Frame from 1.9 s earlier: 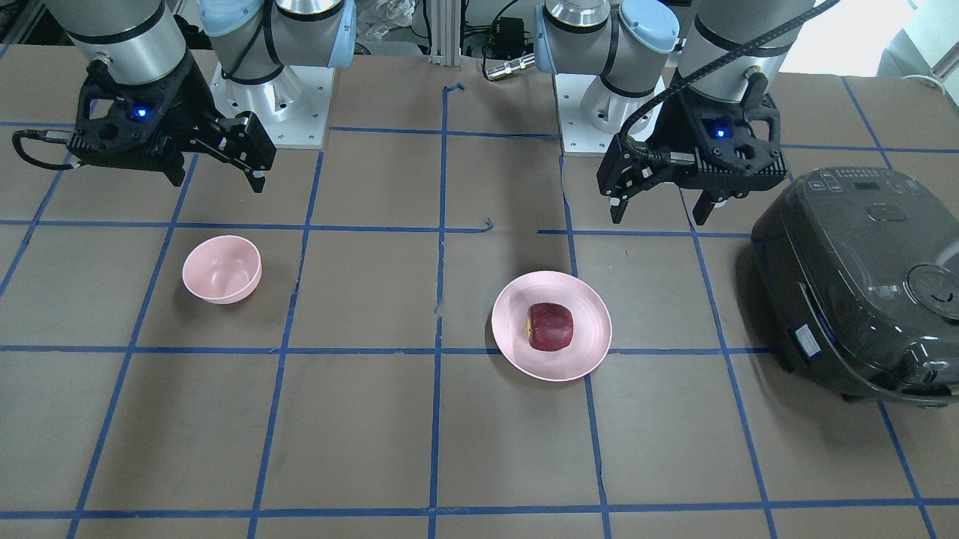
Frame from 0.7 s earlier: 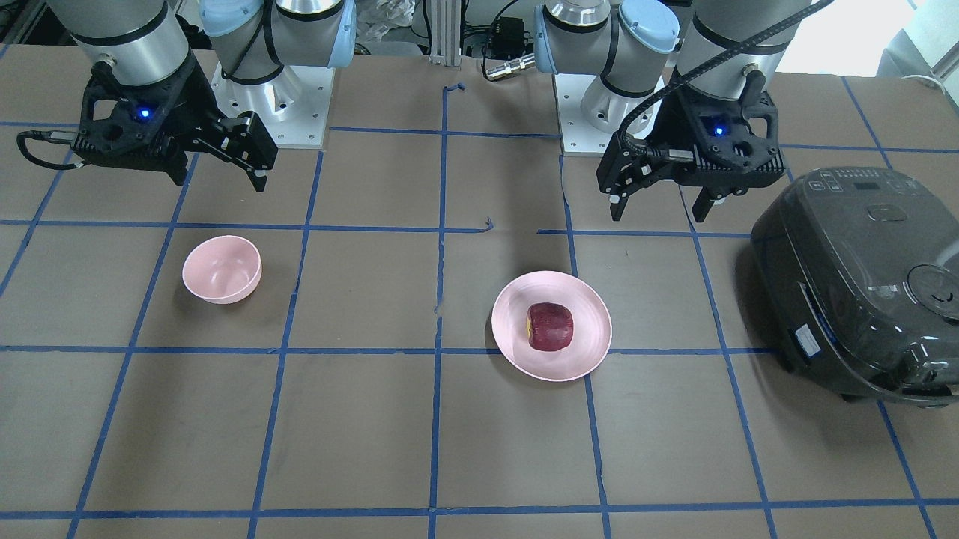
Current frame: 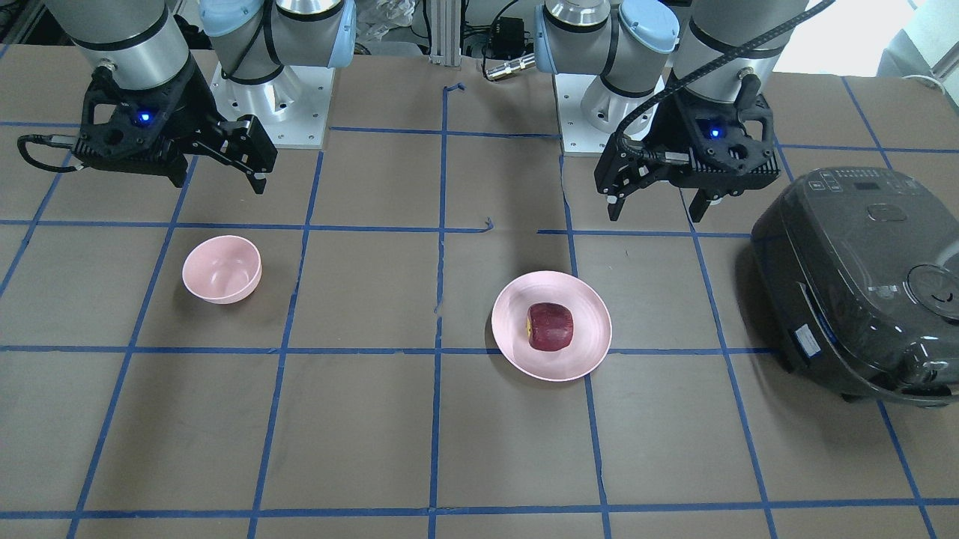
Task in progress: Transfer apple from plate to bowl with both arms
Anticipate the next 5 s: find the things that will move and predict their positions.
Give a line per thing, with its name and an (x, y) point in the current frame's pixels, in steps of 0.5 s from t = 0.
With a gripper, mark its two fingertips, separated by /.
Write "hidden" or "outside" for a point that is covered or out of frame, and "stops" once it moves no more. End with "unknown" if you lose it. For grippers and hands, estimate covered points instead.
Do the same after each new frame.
pink bowl: (222, 269) (222, 269) (222, 269) (222, 269) (222, 269) (223, 266) (224, 262) (227, 259) (276, 264) (317, 268) (346, 274)
robot's left gripper: (688, 217)/(614, 217) (689, 215)/(615, 214) (689, 215)/(615, 214) (689, 214)/(615, 214) (681, 231)/(609, 231) (634, 271)/(568, 270) (601, 300)/(544, 298) (580, 317)/(527, 314) (569, 325)/(520, 321) (575, 329)/(533, 326) (574, 324)/(531, 321)
robot's right gripper: (259, 188)/(187, 182) (259, 190)/(187, 184) (251, 205)/(180, 199) (197, 247)/(129, 249) (193, 258)/(138, 265) (217, 262)/(168, 268) (211, 265)/(187, 268) (201, 264)/(198, 264) (232, 262)/(229, 262) (313, 265)/(311, 264) (353, 265)/(350, 265)

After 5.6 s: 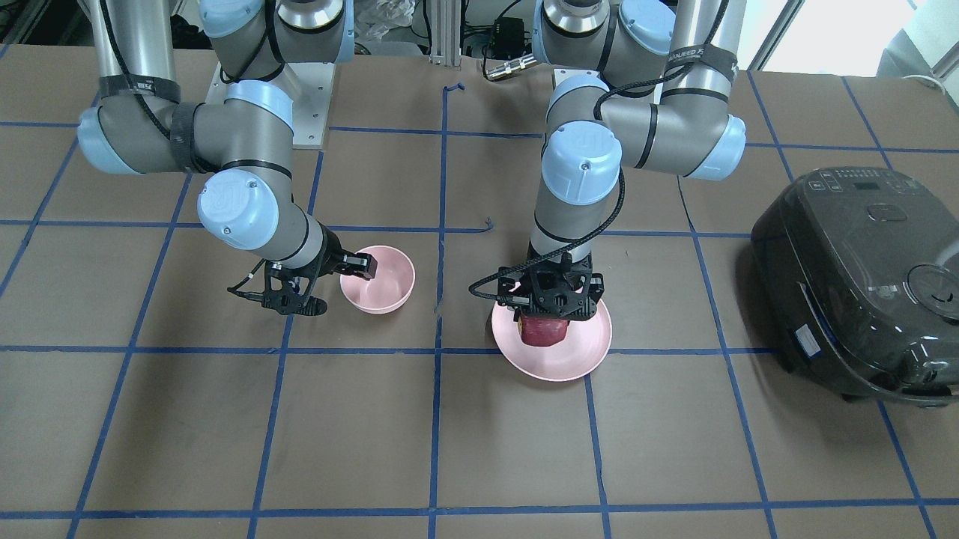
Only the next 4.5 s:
dark red apple: (544, 323) (485, 301) (427, 278) (393, 268) (385, 272) (378, 276) stops
robot's left gripper: (563, 320)/(518, 318) (528, 304)/(481, 301) (454, 278)/(408, 278) (403, 264)/(359, 266) (392, 269)/(350, 271) (399, 270)/(352, 271) (413, 275)/(357, 275) (539, 283)/(476, 284) (657, 209)/(586, 209) (696, 205)/(620, 203)
robot's right gripper: (365, 273)/(335, 268) (333, 278)/(278, 272) (273, 235)/(209, 232) (240, 212)/(169, 206) (213, 204)/(138, 192) (246, 192)/(173, 187) (241, 187)/(167, 181) (241, 184)/(167, 177) (251, 179)/(177, 173) (252, 179)/(178, 173)

